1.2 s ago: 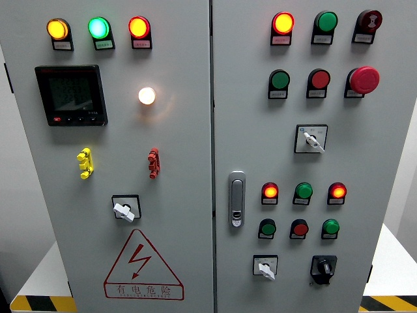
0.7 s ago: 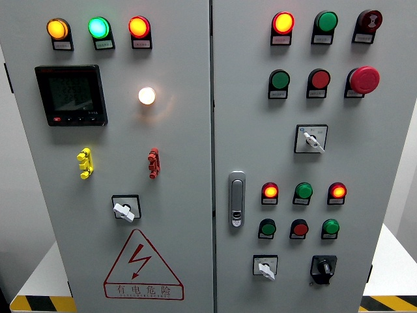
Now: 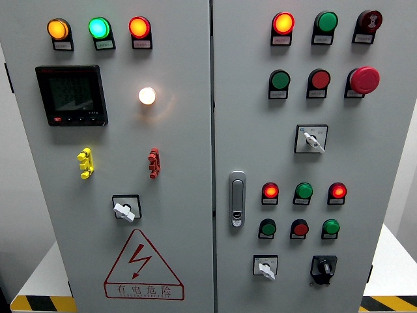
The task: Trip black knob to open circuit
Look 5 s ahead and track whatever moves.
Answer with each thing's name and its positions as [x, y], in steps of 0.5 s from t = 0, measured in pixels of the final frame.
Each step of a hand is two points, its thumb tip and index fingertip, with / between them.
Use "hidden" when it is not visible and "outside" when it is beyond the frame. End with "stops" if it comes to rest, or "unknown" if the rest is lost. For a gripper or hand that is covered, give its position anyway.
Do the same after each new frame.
robot hand: outside outside outside outside outside [321, 310]/[338, 293] [321, 303]/[334, 283] [323, 300]/[332, 280] [319, 298]/[330, 278] [316, 299]/[326, 279] [311, 300]/[322, 280]

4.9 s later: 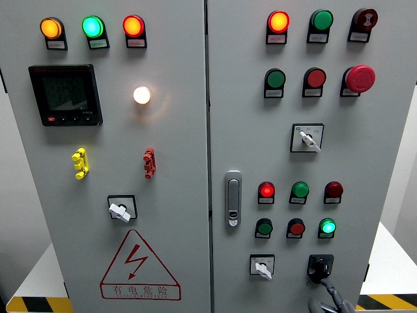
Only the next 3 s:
robot hand: [311, 300]/[322, 280] [311, 298]/[321, 279] [314, 300]/[324, 280] [323, 302]/[329, 281] [332, 306]/[336, 284] [341, 311]/[345, 296] [347, 312]/[351, 308]

